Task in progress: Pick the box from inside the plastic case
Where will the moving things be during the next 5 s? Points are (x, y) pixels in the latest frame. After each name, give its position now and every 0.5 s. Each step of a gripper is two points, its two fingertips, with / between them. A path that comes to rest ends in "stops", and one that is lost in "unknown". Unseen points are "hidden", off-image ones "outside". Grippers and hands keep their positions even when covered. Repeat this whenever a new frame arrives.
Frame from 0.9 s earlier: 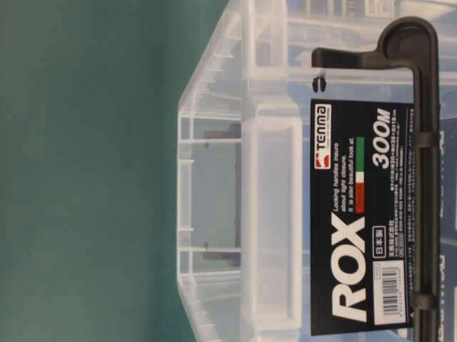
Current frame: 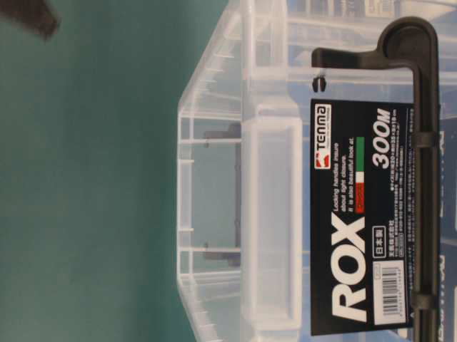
black robot gripper: (53, 33)/(56, 26) (123, 90)/(124, 84) (193, 147)/(192, 142) (251, 170)/(244, 167) (303, 174)/(286, 171) (355, 177)/(328, 176) (367, 179)/(336, 177) (371, 181)/(336, 178) (376, 183)/(345, 180) (381, 186)/(355, 183) (386, 189)/(366, 186)

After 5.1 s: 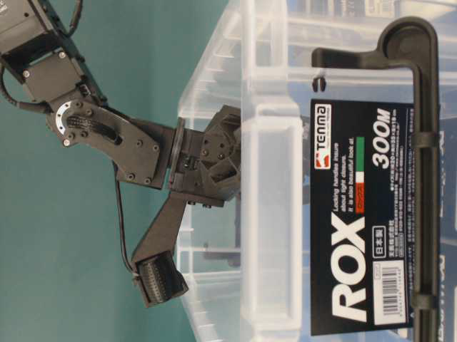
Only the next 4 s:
small box with white label: hidden (118, 177) (60, 59) hidden hidden hidden hidden hidden hidden
black robot gripper: (387, 190)/(368, 187) (163, 186)/(156, 181) (53, 52)/(50, 56) outside outside outside outside outside (244, 47)/(236, 34)

